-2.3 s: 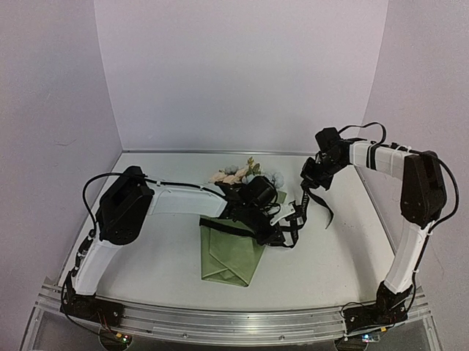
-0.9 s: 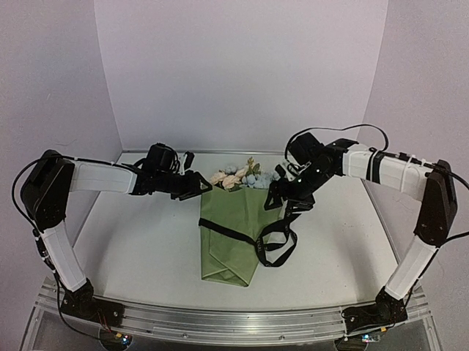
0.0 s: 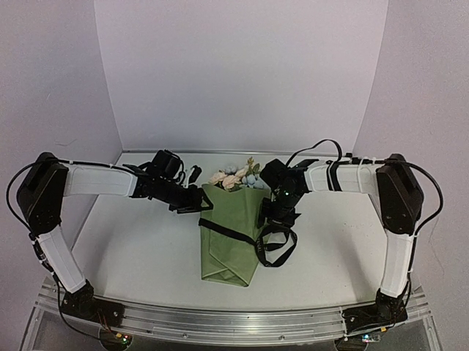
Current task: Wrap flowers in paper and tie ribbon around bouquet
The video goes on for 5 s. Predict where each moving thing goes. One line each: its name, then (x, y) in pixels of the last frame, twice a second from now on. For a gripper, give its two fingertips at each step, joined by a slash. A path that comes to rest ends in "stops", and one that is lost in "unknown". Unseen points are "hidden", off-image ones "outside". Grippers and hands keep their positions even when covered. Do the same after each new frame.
black printed ribbon: (262, 239) (264, 238) (266, 236) (269, 237) (273, 237) (271, 232) (272, 231) (278, 233) (278, 234) (268, 231) (259, 229)
left gripper: (212, 209)/(213, 206) (215, 220)/(220, 216) (217, 230)/(226, 225) (227, 236)/(235, 232) (240, 242)/(245, 238) (237, 240)/(242, 236) (238, 241)/(244, 237) (243, 246)/(249, 242) (245, 243)/(251, 239) (242, 230)/(248, 226) (238, 219)/(246, 215)
right gripper: (259, 226)/(282, 228) (260, 220)/(275, 223) (261, 212)/(267, 217) (269, 209)/(273, 214) (278, 205)/(281, 211) (270, 202)/(273, 207) (273, 204)/(276, 208) (288, 210)/(291, 215) (288, 212)/(291, 217) (270, 211)/(273, 215) (253, 211)/(256, 215)

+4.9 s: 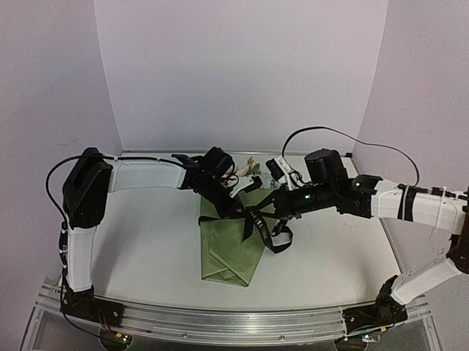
black printed ribbon: (260, 228) (255, 232) (255, 232) (257, 231) (259, 232) (260, 231) (261, 230) (260, 229) (260, 227) (265, 227) (276, 227)
left gripper: (240, 219)/(246, 215) (235, 218)/(244, 215) (237, 216)/(245, 213) (237, 219)/(245, 215) (234, 228)/(242, 223) (234, 228)/(242, 224) (235, 224)/(242, 220) (235, 214)/(241, 210) (235, 205)/(241, 201) (238, 202)/(244, 199) (245, 207)/(253, 205)
right gripper: (254, 209)/(257, 213) (249, 216)/(252, 220) (252, 213)/(255, 217) (256, 212)/(259, 217) (261, 214)/(265, 220) (271, 211)/(277, 219) (276, 210)/(284, 219) (270, 212)/(276, 220) (263, 214)/(268, 220) (281, 217)/(285, 222) (324, 222)/(330, 224)

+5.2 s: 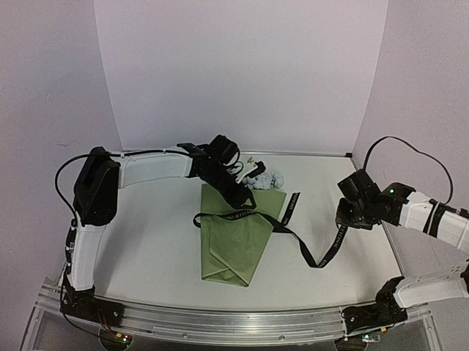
black printed ribbon: (280, 227) (281, 227) (283, 225) (284, 219) (277, 211) (270, 203) (269, 204) (270, 207) (272, 213) (274, 219) (275, 222)
left gripper: (247, 209)/(256, 207) (255, 217)/(262, 214) (260, 209)/(266, 206) (263, 184)/(266, 181) (277, 184)/(279, 182) (289, 185)/(292, 183) (292, 189)/(294, 186) (279, 199)/(282, 196) (255, 213)/(260, 210) (231, 228)/(238, 224) (219, 236)/(226, 232)
right gripper: (339, 223)/(344, 225) (340, 222)/(347, 225) (341, 212)/(347, 215) (334, 189)/(340, 193) (308, 167)/(313, 171) (283, 146)/(287, 150) (281, 149)/(285, 153) (278, 154)/(282, 158) (275, 160)/(279, 163) (273, 165)/(276, 169) (272, 169)/(275, 172)

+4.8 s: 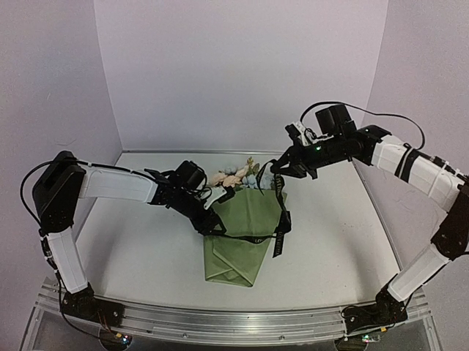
black printed ribbon: (275, 222) (276, 222) (272, 221) (265, 225) (262, 231) (259, 231) (256, 230) (254, 229) (253, 229) stops
left gripper: (218, 235)/(226, 231) (219, 236)/(226, 233) (221, 232)/(226, 228) (224, 221)/(228, 217) (226, 216)/(230, 212) (225, 219)/(230, 216) (224, 228)/(230, 225) (224, 227)/(230, 223) (225, 218)/(230, 215) (225, 209)/(231, 206) (226, 205)/(231, 202)
right gripper: (271, 168)/(274, 172) (274, 169)/(277, 173) (268, 173)/(271, 177) (252, 196)/(255, 200) (245, 226)/(249, 230) (245, 225)/(249, 228) (243, 215)/(246, 219) stops

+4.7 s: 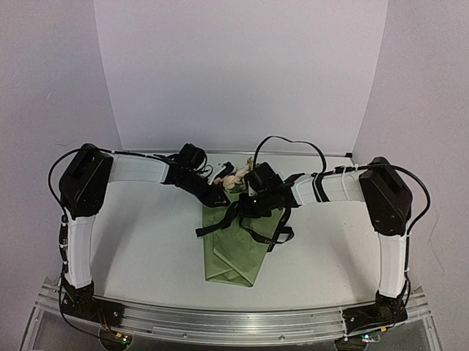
black printed ribbon: (251, 228) (248, 226) (245, 224) (242, 222) (241, 219) (239, 216) stops
left gripper: (226, 206)/(231, 203) (226, 205)/(230, 202) (226, 203)/(230, 200) (225, 201)/(229, 198) (222, 199)/(226, 195) (218, 196)/(223, 192) (210, 195)/(214, 191) (208, 194)/(212, 190) (204, 194)/(209, 189) (202, 193)/(207, 188) (200, 193)/(205, 188)
right gripper: (239, 211)/(243, 216) (245, 213)/(248, 219) (250, 216)/(254, 222) (256, 220)/(260, 226) (266, 227)/(270, 233) (276, 234)/(281, 241) (280, 218)/(285, 223) (279, 225)/(283, 229) (271, 228)/(277, 232) (272, 230)/(278, 234) (274, 232)/(280, 236)

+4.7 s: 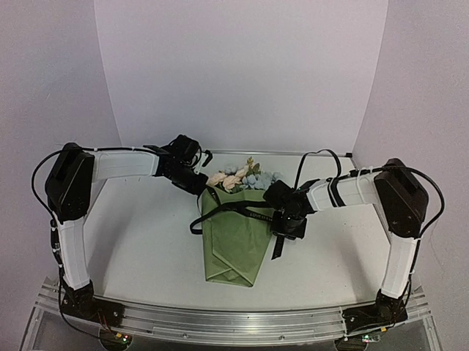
left gripper: (201, 193)/(206, 188) (200, 194)/(205, 188) (198, 194)/(204, 189) (198, 195)/(203, 189) (198, 195)/(203, 189) (198, 195)/(203, 189) (197, 194)/(202, 188) (197, 192)/(202, 186) (197, 192)/(202, 186) (188, 187)/(193, 182) (181, 192)/(185, 188)
right gripper: (273, 232)/(280, 235) (275, 233)/(281, 236) (276, 234)/(282, 237) (274, 232)/(280, 236) (269, 230)/(277, 233) (272, 234)/(280, 237) (273, 239)/(281, 242) (273, 241)/(280, 244) (276, 243)/(282, 247) (280, 248)/(286, 251) (285, 251)/(291, 254)

